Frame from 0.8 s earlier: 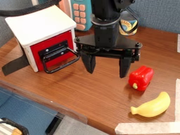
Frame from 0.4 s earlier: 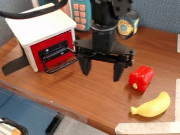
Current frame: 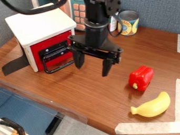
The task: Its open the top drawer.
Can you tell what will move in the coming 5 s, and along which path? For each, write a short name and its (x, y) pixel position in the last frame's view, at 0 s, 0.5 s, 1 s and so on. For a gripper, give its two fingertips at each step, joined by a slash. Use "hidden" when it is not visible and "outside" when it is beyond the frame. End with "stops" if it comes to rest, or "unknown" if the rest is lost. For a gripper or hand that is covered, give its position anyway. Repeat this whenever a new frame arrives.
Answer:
red-fronted wooden drawer with black handle: (46, 41) (46, 41) (46, 41) (46, 41) (46, 41) (47, 42) (48, 45) (51, 49) (53, 53) (55, 59) (59, 64)
black robot gripper: (79, 69)/(104, 76) (70, 59)/(89, 70) (63, 57)/(81, 67) (59, 60)/(76, 71) (60, 65)/(73, 75) (63, 69)/(71, 75) (66, 73)/(71, 77) (69, 80)/(73, 84) (71, 83)/(75, 88) (75, 92)/(78, 97) (79, 99)/(83, 104)

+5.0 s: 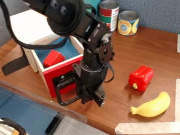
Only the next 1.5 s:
red-fronted wooden drawer with black handle: (59, 64) (62, 65) (63, 66) (64, 66)
black robot gripper: (79, 99)/(83, 104) (83, 99)/(87, 104) (81, 95)/(90, 104) (74, 88)/(92, 102)

